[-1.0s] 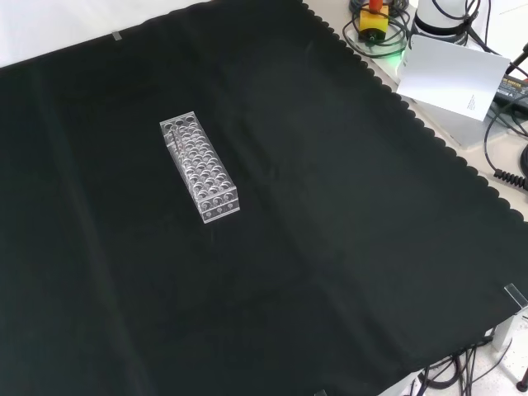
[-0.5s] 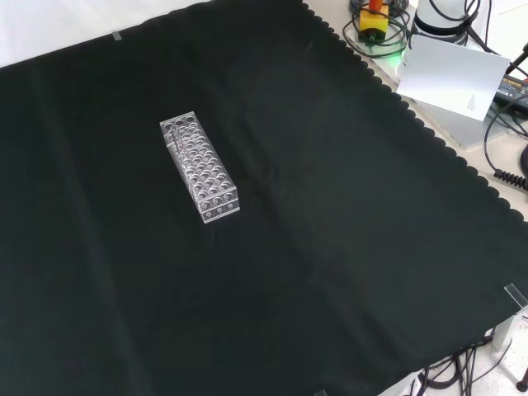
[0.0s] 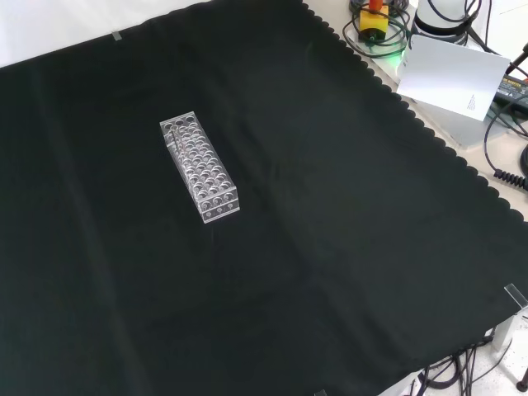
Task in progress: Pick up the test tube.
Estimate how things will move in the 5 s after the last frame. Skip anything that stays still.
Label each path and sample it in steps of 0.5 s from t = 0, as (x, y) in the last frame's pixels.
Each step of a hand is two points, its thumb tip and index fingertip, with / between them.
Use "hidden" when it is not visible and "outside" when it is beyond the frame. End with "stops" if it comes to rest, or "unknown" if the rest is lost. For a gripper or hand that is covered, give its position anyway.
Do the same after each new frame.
white robot hand: outside outside outside (206, 35)/(140, 33) (193, 68)/(136, 72) (184, 95)/(134, 102) (188, 121)/(144, 130) (193, 125)/(155, 137) (199, 129)/(165, 143) (202, 135)/(171, 149) (200, 138)/(176, 149)

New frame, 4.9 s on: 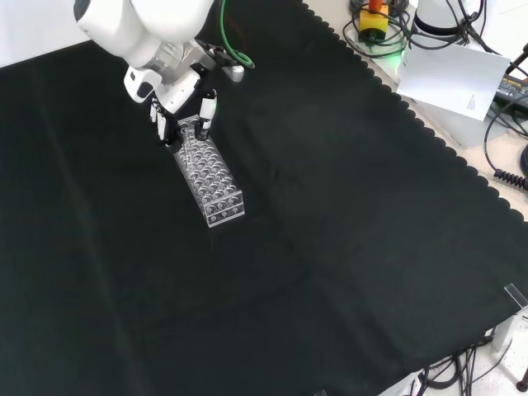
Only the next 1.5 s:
clear glass test tube: (187, 150) (189, 150) (186, 146) (180, 133)
white robot hand: (200, 138)/(175, 149) (197, 138)/(178, 147) (191, 134)/(174, 141) (185, 122)/(167, 128)

